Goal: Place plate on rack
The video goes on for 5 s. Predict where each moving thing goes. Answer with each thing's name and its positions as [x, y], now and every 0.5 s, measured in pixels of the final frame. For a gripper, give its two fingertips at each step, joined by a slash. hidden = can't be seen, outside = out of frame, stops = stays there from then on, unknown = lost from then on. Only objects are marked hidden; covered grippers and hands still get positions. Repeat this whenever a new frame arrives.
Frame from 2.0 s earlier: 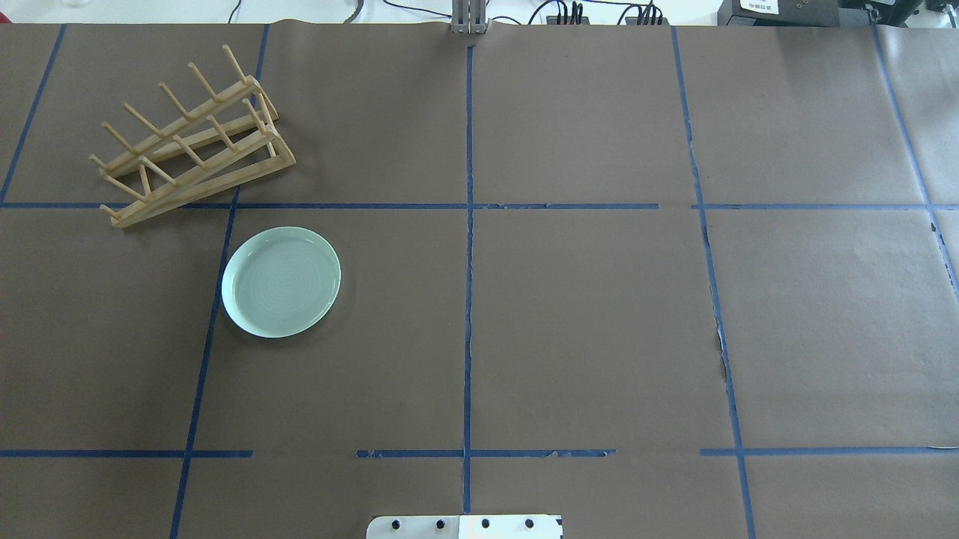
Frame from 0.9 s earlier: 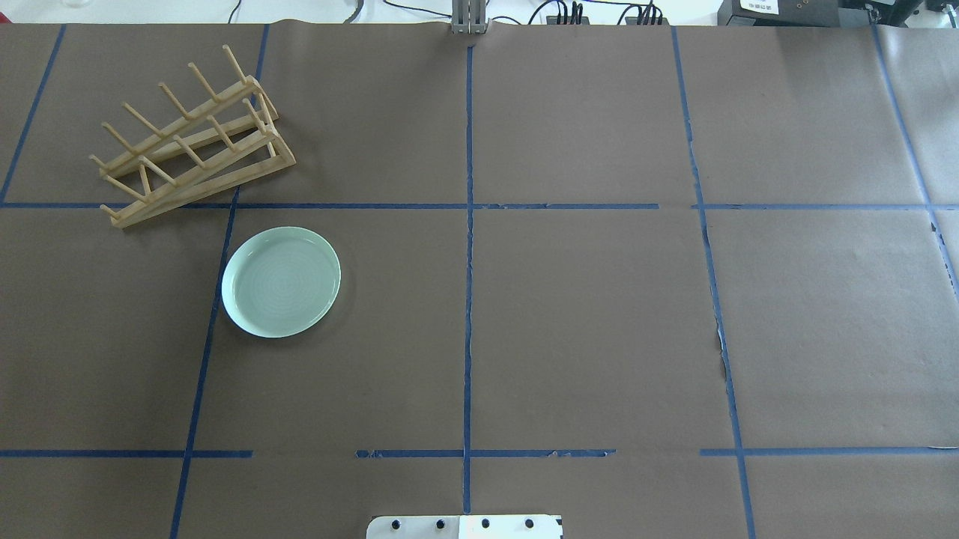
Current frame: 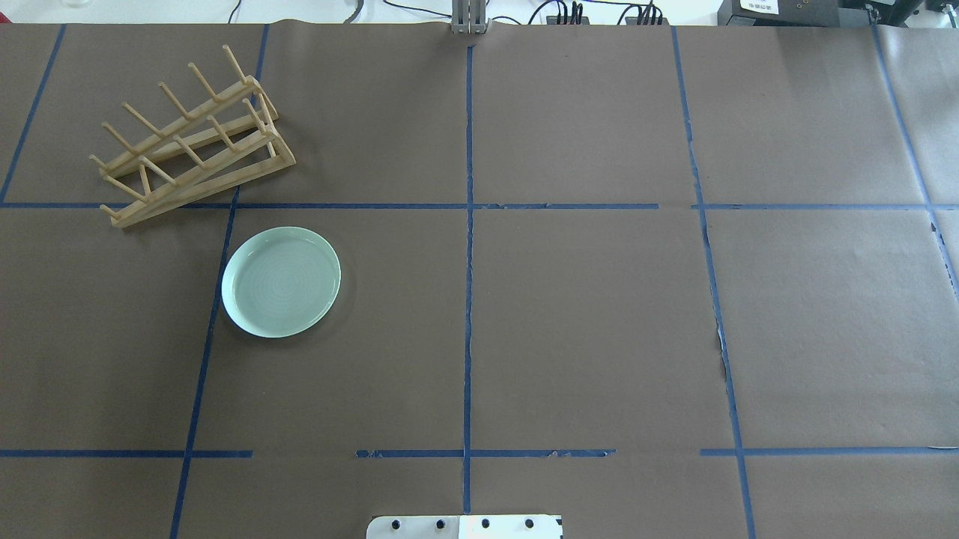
pale green plate: [282, 281] [282, 281] [282, 281] [282, 281] [282, 281] [282, 281] [282, 281] [277, 280] [273, 263] [243, 176] [209, 79]
robot's left gripper: outside outside [44, 155]/[112, 138] [201, 198]/[265, 183] [264, 234]/[322, 225] [287, 248]/[342, 241] [292, 259]/[343, 253] [308, 260]/[337, 257] [324, 254]/[326, 253] [301, 151]/[303, 151] [233, 12]/[234, 11]

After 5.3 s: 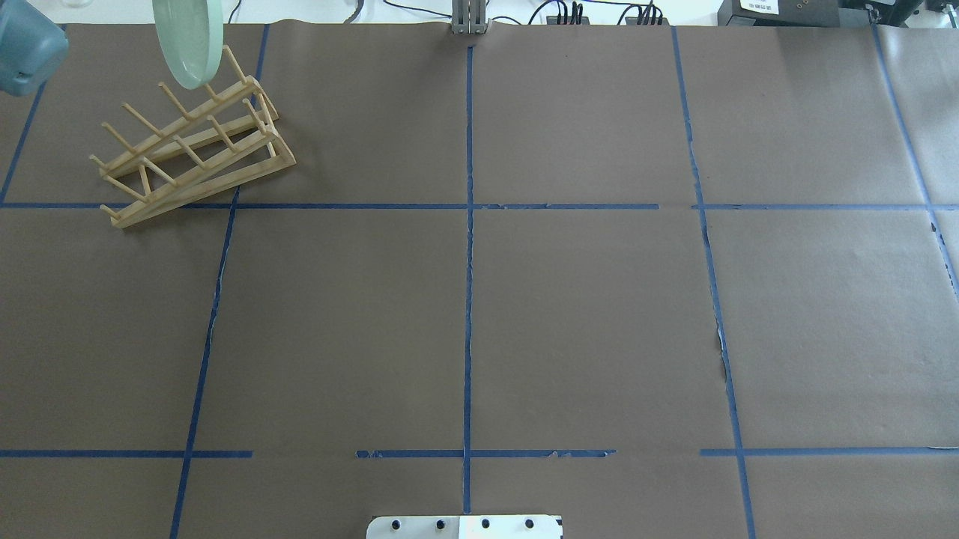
pale green plate: [189, 22] [194, 10] [192, 15] [196, 23] [208, 36] [213, 50] [219, 63] [219, 69] [219, 75] [223, 85] [223, 85]
robot's left gripper: outside outside outside outside [210, 2]/[210, 1] [224, 20]/[225, 20] [223, 36]/[224, 35] [222, 45]/[222, 45] [222, 50]/[222, 49] [210, 56]/[228, 40] [161, 68]/[189, 43]

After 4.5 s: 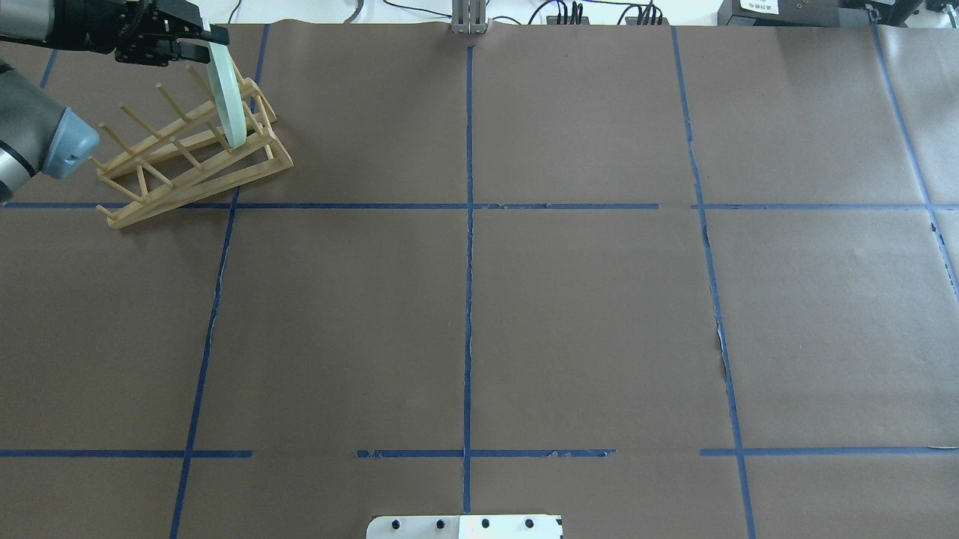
robot's left gripper: [211, 55]/[228, 40] [165, 67]/[193, 42] [75, 85]/[112, 77] outside outside outside outside outside stops

